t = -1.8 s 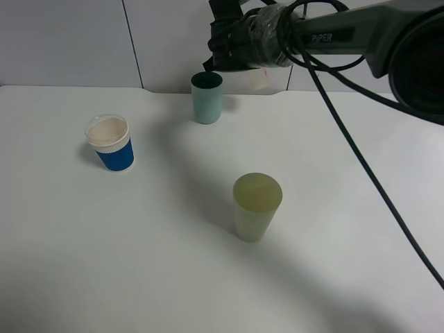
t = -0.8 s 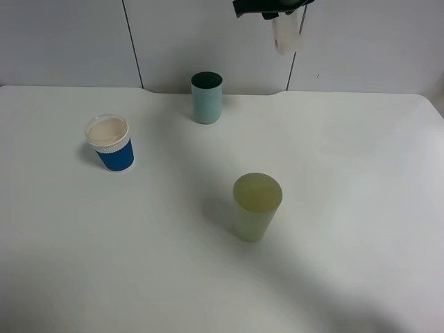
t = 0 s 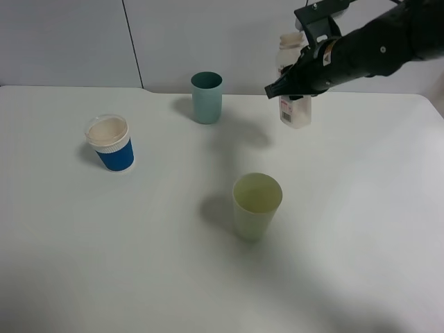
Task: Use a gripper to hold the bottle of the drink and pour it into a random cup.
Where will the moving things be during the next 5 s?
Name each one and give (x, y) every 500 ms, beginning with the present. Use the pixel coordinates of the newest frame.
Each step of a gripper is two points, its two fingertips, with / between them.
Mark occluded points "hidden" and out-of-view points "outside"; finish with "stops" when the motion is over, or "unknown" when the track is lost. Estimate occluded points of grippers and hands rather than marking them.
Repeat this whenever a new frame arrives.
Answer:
translucent plastic drink bottle: (294, 81) (283, 93) (275, 103) (273, 111) (272, 115) (273, 117) (273, 119) (271, 121) stops
black robot gripper: (282, 72)/(307, 74) (268, 93)/(293, 90) (260, 107)/(285, 103) (258, 114)/(283, 111) (258, 118)/(283, 114) (258, 119)/(283, 116) (256, 123)/(285, 117) (250, 111)/(282, 105) (251, 88)/(284, 82) (283, 41)/(313, 38) (323, 1)/(350, 1)

